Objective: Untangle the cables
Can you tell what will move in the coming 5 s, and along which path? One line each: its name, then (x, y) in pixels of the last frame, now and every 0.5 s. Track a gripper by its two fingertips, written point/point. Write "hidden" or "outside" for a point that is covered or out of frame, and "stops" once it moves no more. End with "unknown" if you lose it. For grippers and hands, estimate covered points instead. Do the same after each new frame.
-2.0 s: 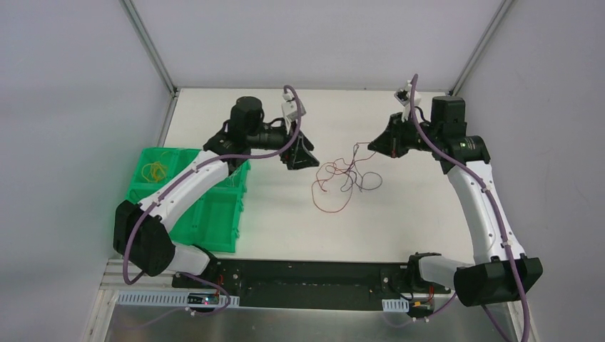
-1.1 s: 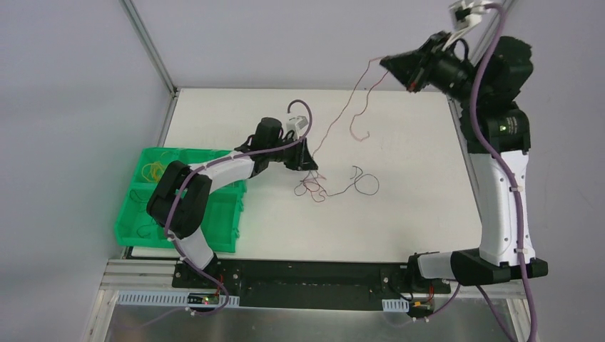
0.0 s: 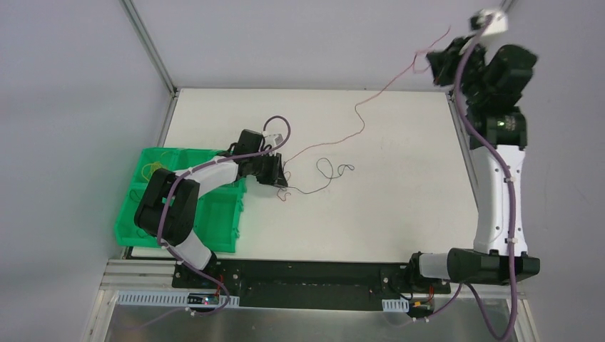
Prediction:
red cable: (361, 117) (351, 135) (340, 153) (335, 161) (331, 160) (342, 156) (351, 155) (353, 154) (325, 158) stops
black cable: (320, 177) (318, 179) (316, 181) (315, 182) (314, 183) (315, 174) (316, 172) (310, 171) (277, 171) stops
robot's left gripper: (285, 184)/(288, 185) (295, 178)/(299, 180) (270, 165)/(280, 167) (263, 165)/(274, 165) (259, 163)/(271, 163) (258, 161)/(271, 163) (290, 162)/(305, 175) (307, 161)/(307, 161) (276, 147)/(276, 147) (292, 147)/(292, 148) (295, 149)/(295, 150)
robot's right gripper: (431, 52)/(431, 52) (378, 151)/(393, 144) (318, 161)/(325, 148) (303, 171)/(306, 156) (296, 174)/(296, 173) (307, 143)/(307, 143) (313, 143)/(313, 143) (327, 134)/(327, 134) (422, 124)/(427, 123) (318, 135)/(326, 125) (290, 136)/(295, 127)

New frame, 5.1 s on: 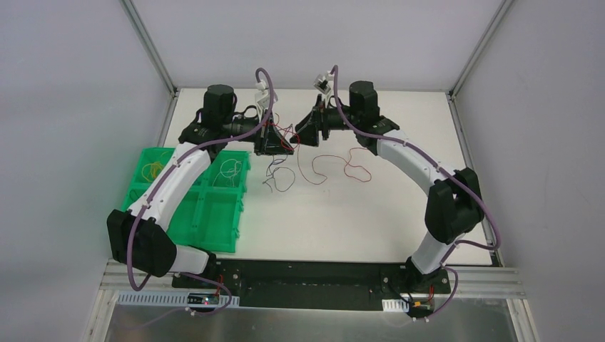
red cable: (322, 159) (320, 159) (330, 141) (306, 159) (300, 164) (303, 163) (305, 161) (307, 155) (313, 154) stops
black cable: (278, 168) (277, 169) (270, 169) (264, 174) (270, 177) (276, 178) (280, 171) (288, 161) (301, 152) stops
robot's left gripper: (295, 149)/(295, 149) (295, 149)/(295, 149) (282, 151)/(282, 152) (269, 148)/(269, 148) (289, 163)/(289, 164) (291, 159)/(291, 160) (293, 156)/(293, 157) (287, 159)/(291, 158) (273, 158)/(284, 163) (294, 133)/(307, 153) (302, 146)/(302, 147)
robot's right gripper: (290, 139)/(295, 129) (288, 133)/(288, 133) (352, 108)/(352, 108) (389, 131)/(398, 130) (304, 132)/(311, 121) (290, 143)/(294, 134) (283, 136)/(283, 136) (305, 115)/(305, 115) (316, 109)/(316, 109) (316, 112)/(316, 112) (327, 109)/(327, 109)

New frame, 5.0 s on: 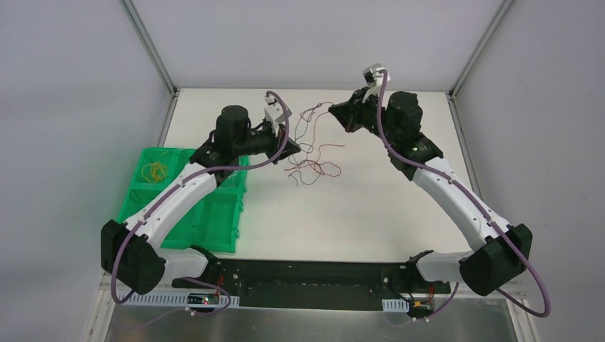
red cable: (317, 152) (354, 132) (353, 139) (351, 146) (350, 150) (351, 150) (352, 151) (352, 151) (352, 152) (352, 153) (347, 154)
black cable: (302, 148) (269, 161) (240, 167) (212, 172) (188, 172) (173, 149) (156, 156) (149, 173) (171, 204) (185, 218) (180, 218)
robot's left gripper: (301, 147)/(301, 148) (260, 154)/(261, 155) (222, 112)/(223, 112) (179, 144)/(180, 144) (187, 161)/(188, 161) (172, 143)/(173, 144) (155, 140)/(156, 141) (145, 153)/(146, 153) (161, 191)/(162, 191) (186, 221)/(187, 221) (173, 217)/(182, 219)
robot's right gripper: (330, 107)/(330, 107) (393, 83)/(393, 83) (379, 134)/(379, 134) (376, 135)/(376, 135) (371, 140)/(371, 140) (372, 140)/(372, 140) (372, 142)/(372, 142) (372, 142)/(372, 142) (374, 144)/(374, 144) (374, 155)/(374, 155) (370, 156)/(370, 156)

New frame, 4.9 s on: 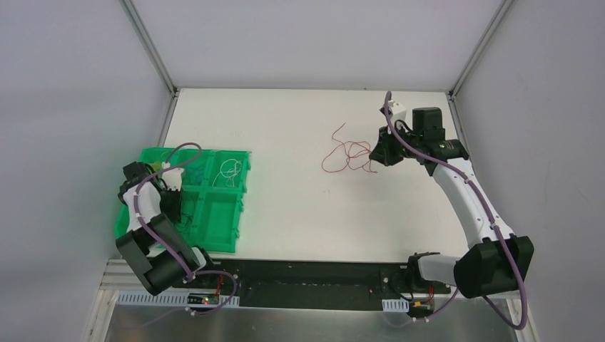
red cable: (349, 154) (335, 157) (334, 161) (335, 163) (337, 165) (335, 166) (335, 166) (333, 169) (329, 174) (315, 166) (271, 171)
robot's left gripper: (176, 219)/(180, 220) (171, 184)/(193, 192) (228, 155)/(242, 165) (307, 160)/(311, 181) (331, 144)/(327, 167) (328, 135)/(336, 155) (324, 146)/(342, 157) (323, 154)/(336, 169) (329, 172)/(329, 173) (318, 162)/(319, 162) (257, 122)/(258, 122)
robot's right gripper: (370, 156)/(370, 156) (349, 159)/(349, 159) (353, 140)/(353, 140) (354, 142)/(354, 142) (348, 142)/(348, 142) (345, 145)/(345, 145) (343, 146)/(343, 146) (343, 148)/(343, 148) (343, 158)/(343, 158) (347, 143)/(359, 151) (349, 136)/(364, 141)

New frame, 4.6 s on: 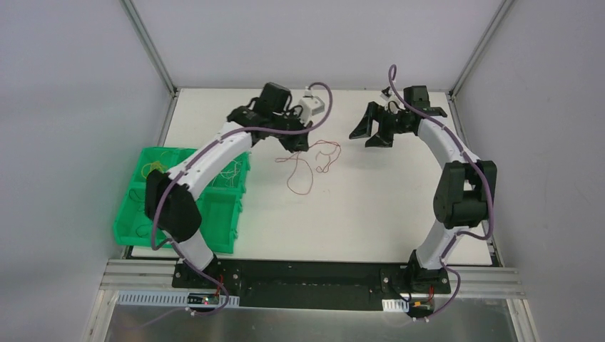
red cable: (310, 162) (257, 175) (213, 186) (235, 191) (236, 182) (237, 172) (238, 158) (233, 156) (228, 156) (239, 163) (261, 176)
robot's left gripper: (309, 149)/(309, 149) (236, 120)/(237, 120) (203, 173)/(204, 174) (224, 174)/(225, 174) (232, 156)/(233, 156) (231, 148)/(231, 148) (224, 131)/(225, 130) (221, 123)/(222, 123) (220, 127)/(221, 127) (217, 144)/(235, 162) (240, 144)/(248, 148)
robot's right gripper: (350, 137)/(364, 145) (346, 139)/(362, 143) (316, 154)/(328, 152) (241, 158)/(249, 132) (221, 173)/(232, 145) (219, 176)/(231, 150) (210, 162)/(228, 142) (215, 147)/(218, 143) (211, 160)/(211, 160) (231, 181)/(231, 181) (256, 192)/(256, 192)

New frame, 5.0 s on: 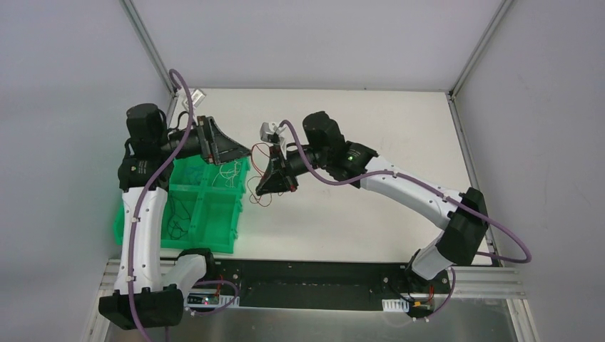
red cable: (263, 177) (263, 180) (266, 175) (272, 170) (274, 158) (269, 143) (263, 137) (272, 121) (263, 128) (261, 135) (259, 137)
robot's left gripper: (243, 145)/(251, 148) (257, 143)/(262, 149) (257, 153)/(257, 154) (255, 174)/(255, 174) (245, 160)/(257, 176) (251, 132)/(263, 128) (254, 112)/(262, 105) (230, 133)/(238, 119) (250, 116)/(261, 111) (255, 110)/(260, 105) (261, 112)/(263, 109)
robot's right gripper: (256, 193)/(256, 193) (255, 195)/(255, 195) (260, 186)/(260, 186) (268, 170)/(268, 170) (271, 162)/(271, 162) (262, 141)/(262, 141) (249, 135)/(249, 135) (260, 119)/(260, 119) (246, 130)/(246, 130) (243, 136)/(243, 136) (243, 141)/(243, 141)

